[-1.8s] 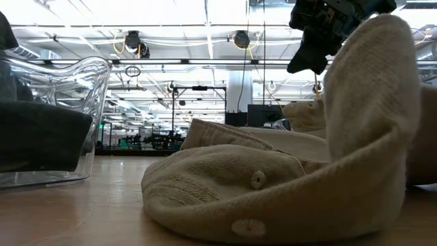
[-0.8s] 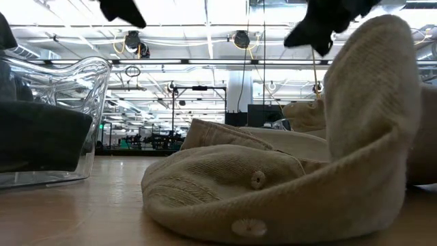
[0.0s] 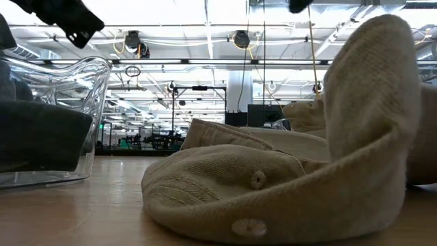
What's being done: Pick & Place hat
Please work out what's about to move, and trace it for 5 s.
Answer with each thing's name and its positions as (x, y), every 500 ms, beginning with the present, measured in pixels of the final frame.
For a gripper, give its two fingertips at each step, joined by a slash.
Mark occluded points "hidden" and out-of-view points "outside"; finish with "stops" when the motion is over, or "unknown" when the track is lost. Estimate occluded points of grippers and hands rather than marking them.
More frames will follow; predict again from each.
tan baseball cap: (300, 161) (300, 161) (300, 161) (300, 161) (296, 163) (292, 88) (307, 29) (313, 46) (310, 66) (303, 76) (293, 88)
robot's left gripper: (102, 27)/(102, 27) (93, 35)/(92, 34) (93, 35)/(93, 34) (94, 35)/(93, 34) (92, 35)/(92, 35) (93, 36)/(93, 35) (94, 34)/(93, 33) (107, 20)/(106, 20) (129, 14)/(129, 14) (134, 20)/(134, 19) (133, 19)/(133, 18)
robot's right gripper: (296, 17)/(296, 17) outside outside/(410, 36) outside/(312, 92) outside/(344, 183) (313, 136)/(311, 136) outside (307, 35)/(307, 35) (306, 51)/(306, 51) (296, 56)/(296, 56) (291, 78)/(291, 78)

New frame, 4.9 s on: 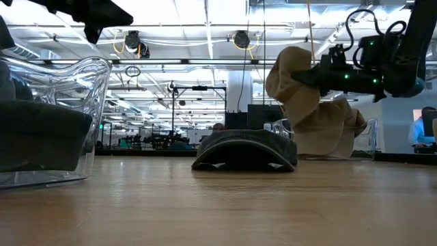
tan baseball cap: (294, 85) (293, 99) (292, 113) (295, 114) stops
robot's left gripper: (133, 20)/(133, 20) (133, 19)/(133, 18) (132, 21)/(132, 21) (132, 23)/(132, 23) (132, 24)/(132, 24) (130, 26)/(130, 26) (135, 35)/(135, 35) (170, 58)/(170, 54) (215, 91)/(226, 77) (197, 140)/(221, 128) (199, 160)/(217, 152)
robot's right gripper: (292, 74)/(292, 74) (286, 94)/(286, 94) (286, 103)/(287, 105) (289, 82)/(292, 88) (303, 38)/(306, 44) (270, 16)/(270, 17) (294, 73)/(294, 73) (321, 106)/(321, 106) (371, 141)/(371, 141) (374, 139)/(374, 139) (367, 132)/(367, 132)

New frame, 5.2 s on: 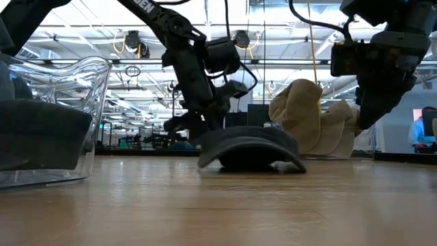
dark grey baseball cap: (251, 148) (241, 107) (218, 52) (208, 3) hidden hidden hidden hidden hidden (203, 9) (239, 7)
robot's left gripper: (211, 152)/(218, 149) (218, 78)/(219, 77) (193, 14)/(194, 13) outside outside outside outside outside outside outside outside
robot's right gripper: (362, 129)/(362, 129) (327, 111)/(327, 112) (323, 109)/(323, 109) (322, 109)/(323, 109) (327, 110)/(326, 110) (326, 109)/(326, 110) (322, 109)/(322, 109) (307, 94)/(307, 95) outside/(286, 11) outside/(271, 12) outside

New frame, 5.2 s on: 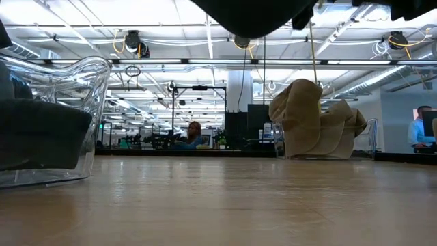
dark grey baseball cap: (251, 7) (321, 14) (339, 34) hidden hidden hidden hidden hidden hidden (202, 4) (72, 2)
robot's right gripper: outside outside outside outside outside outside outside outside outside (311, 10)/(295, 30) (346, 65)/(329, 88)

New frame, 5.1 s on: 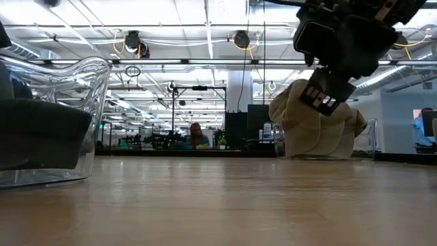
dark grey baseball cap: (46, 1) (10, 22) (13, 38) (12, 46) (7, 51) (2, 69) (1, 79) (1, 80) (1, 83) (1, 83) hidden
robot's right gripper: (347, 69)/(331, 92) (334, 42)/(318, 67) (330, 38)/(315, 62) (330, 39)/(315, 62) (330, 38)/(315, 62) (330, 38)/(315, 62) (329, 37)/(314, 62) (325, 40)/(310, 64) (325, 40)/(311, 63) (325, 40)/(311, 64) (321, 43)/(308, 66)

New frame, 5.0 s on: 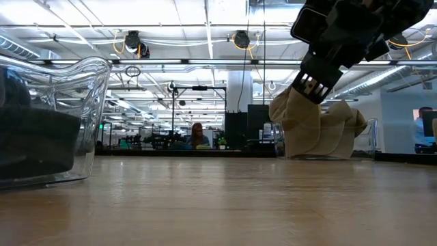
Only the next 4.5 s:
robot's left gripper: outside outside outside outside outside outside (164, 56)/(164, 56) (144, 43)/(144, 43) (132, 29)/(132, 28) (130, 26)/(129, 26)
robot's right gripper: (321, 43)/(308, 66) (320, 43)/(307, 66) (317, 45)/(305, 68) (316, 45)/(305, 68) (303, 55)/(294, 76) (276, 74)/(275, 90) (261, 78)/(263, 90) (243, 43)/(244, 53) (253, 2)/(257, 12) (260, 0)/(264, 13)

